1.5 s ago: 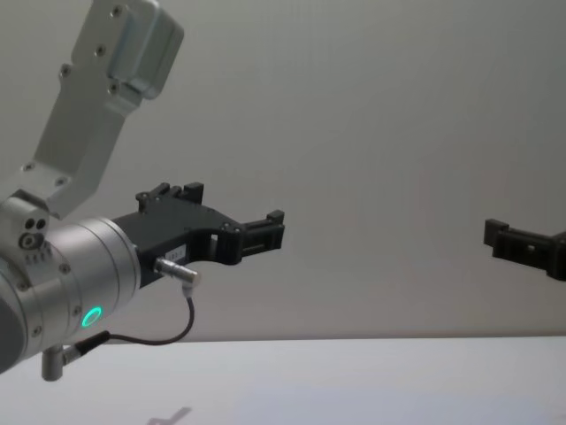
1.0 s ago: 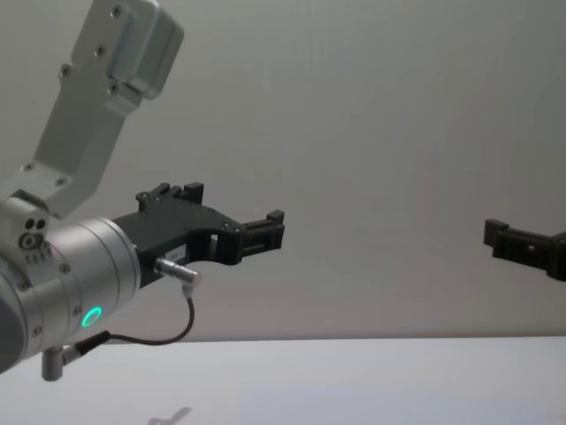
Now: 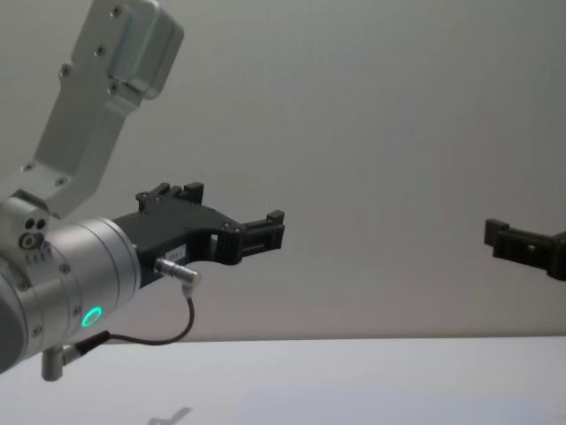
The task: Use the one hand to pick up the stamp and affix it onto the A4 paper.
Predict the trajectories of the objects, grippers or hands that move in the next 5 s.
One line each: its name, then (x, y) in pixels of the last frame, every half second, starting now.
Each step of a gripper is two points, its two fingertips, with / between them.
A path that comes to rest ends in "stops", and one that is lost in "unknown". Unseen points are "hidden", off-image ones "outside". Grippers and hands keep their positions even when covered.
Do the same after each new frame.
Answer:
right gripper: (493, 231)/(564, 202) (519, 249)/(564, 220) (546, 267)/(564, 237) (562, 277)/(564, 248) outside outside outside outside outside outside outside

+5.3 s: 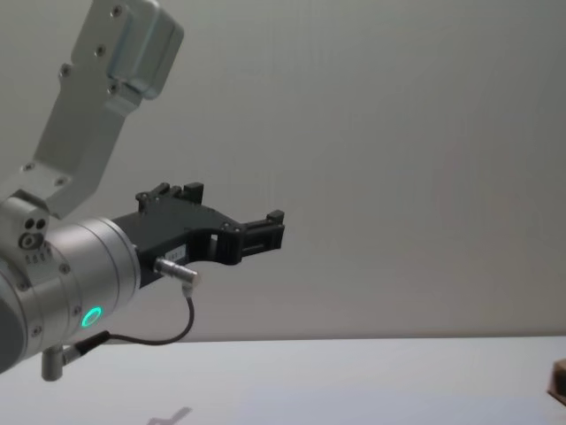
wooden stamp: (562, 384) (484, 405) (422, 422) hidden hidden hidden hidden (400, 409) (472, 387) hidden hidden
right gripper: (560, 381)/(564, 374) (473, 404)/(491, 397) (403, 423)/(431, 415) outside outside outside outside (383, 404)/(411, 395) (455, 379)/(482, 371) outside outside

